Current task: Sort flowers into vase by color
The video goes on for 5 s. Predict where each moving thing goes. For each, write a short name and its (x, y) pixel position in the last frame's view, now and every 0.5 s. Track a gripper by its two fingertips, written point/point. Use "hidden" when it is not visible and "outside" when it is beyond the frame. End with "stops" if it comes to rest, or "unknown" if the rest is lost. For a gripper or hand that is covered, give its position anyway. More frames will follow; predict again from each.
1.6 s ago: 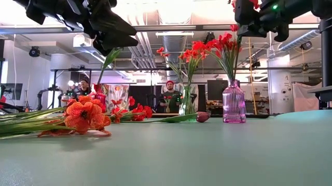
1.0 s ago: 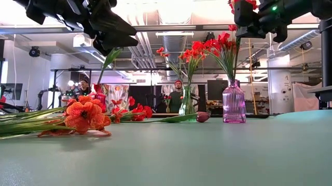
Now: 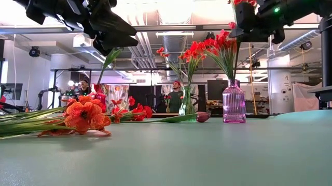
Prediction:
red poppy bunch: (242, 27) (241, 24) (239, 25) (235, 30) (230, 35) (231, 36) (236, 32) (238, 32) (236, 36) (235, 40) (231, 44)
robot's right gripper: (230, 37)/(238, 41) (233, 33)/(234, 33) (233, 35)/(233, 35) (229, 43)/(229, 43) (226, 50)/(226, 50) (226, 52)/(226, 52) (229, 45)/(234, 46) (231, 46)/(233, 46) (232, 46)/(232, 46) (230, 54)/(230, 54) (228, 61)/(228, 61)

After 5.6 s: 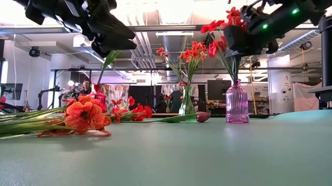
robot's left gripper: (136, 45)/(134, 37) (136, 39)/(135, 28) (131, 10)/outside (122, 9)/outside (118, 14)/outside (103, 24)/(97, 6) (56, 1)/outside outside outside outside outside
robot's right gripper: (226, 56)/(231, 57) (227, 48)/(235, 50) (229, 43)/(234, 47) (236, 45)/(242, 50) (238, 45)/(244, 50) (239, 42)/(245, 50) (241, 32)/(247, 42) (244, 20)/(249, 38) (253, 8)/(254, 35) (281, 22)/(281, 50) (291, 28)/(290, 55)

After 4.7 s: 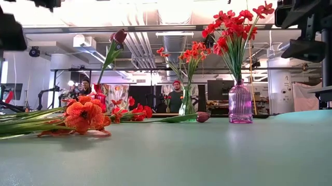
orange poppy bunch: (59, 120) (59, 120) (59, 120) (54, 120) (61, 52) (110, 18) (157, 21) (161, 16) (160, 13) (162, 13) (165, 13)
robot's left gripper: outside outside outside outside outside (92, 30)/(92, 30) (175, 19)/(175, 19) outside outside outside outside
robot's right gripper: (286, 24)/(286, 51) (293, 33)/(293, 59) (295, 38)/(297, 64) (308, 32)/(309, 61) (316, 29)/(314, 60) (302, 12)/(291, 47) outside outside outside outside outside

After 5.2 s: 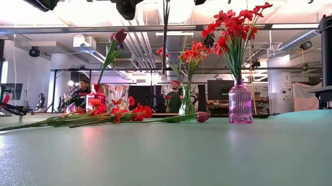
orange poppy bunch: (166, 13) (169, 6) (173, 5) (178, 10) (182, 20) (183, 32) (182, 37) (182, 42) (182, 45) (180, 49) (177, 52)
robot's left gripper: outside outside outside (111, 5)/outside (110, 10)/(111, 5) (110, 12)/(111, 7) (109, 13)/(110, 8) stops
robot's right gripper: outside outside outside (169, 2)/(170, 2) (177, 27)/(177, 27) (178, 42)/(178, 42) (178, 46)/(179, 46) (177, 50)/(178, 50) (178, 52)/(179, 52) (178, 51)/(184, 52) (178, 47)/(187, 49)

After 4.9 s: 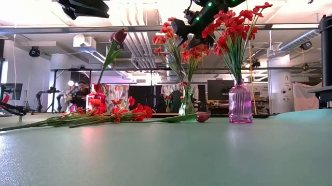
orange poppy bunch: (177, 52) (177, 52) (177, 52) (178, 54) (179, 56) (179, 58) stops
robot's left gripper: (109, 14)/(109, 10) (109, 14)/(109, 9) (109, 15)/(109, 10) (108, 15)/(109, 10) (108, 16)/(109, 11) (108, 17)/(109, 12) (104, 24)/(105, 19) (106, 26)/(107, 22) (109, 41)/(111, 36) (65, 87)/(69, 83) (51, 106)/(61, 107)
robot's right gripper: (179, 47)/(187, 49) (172, 45)/(181, 47) (172, 48)/(177, 49) (176, 49)/(176, 49) (177, 50)/(177, 50) (180, 54)/(180, 54) (181, 56)/(186, 56) (181, 51)/(188, 52) (183, 27)/(190, 30) outside/(189, 5) outside/(193, 0)

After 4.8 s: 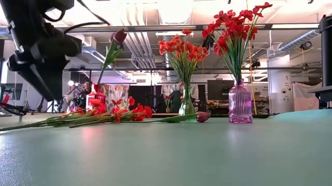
orange poppy bunch: (77, 118) (77, 119) (77, 119) (78, 109) (79, 76) (86, 2) (118, 6) (155, 6) (165, 6) (168, 6) (176, 6)
robot's left gripper: (52, 100)/(59, 100) (51, 113)/(62, 116) (57, 121)/(63, 124) (56, 121)/(56, 121) (52, 73)/(52, 73) outside outside outside outside outside outside
robot's right gripper: outside outside/(196, 3) outside/(199, 2) outside outside outside/(209, 5) outside outside outside outside outside

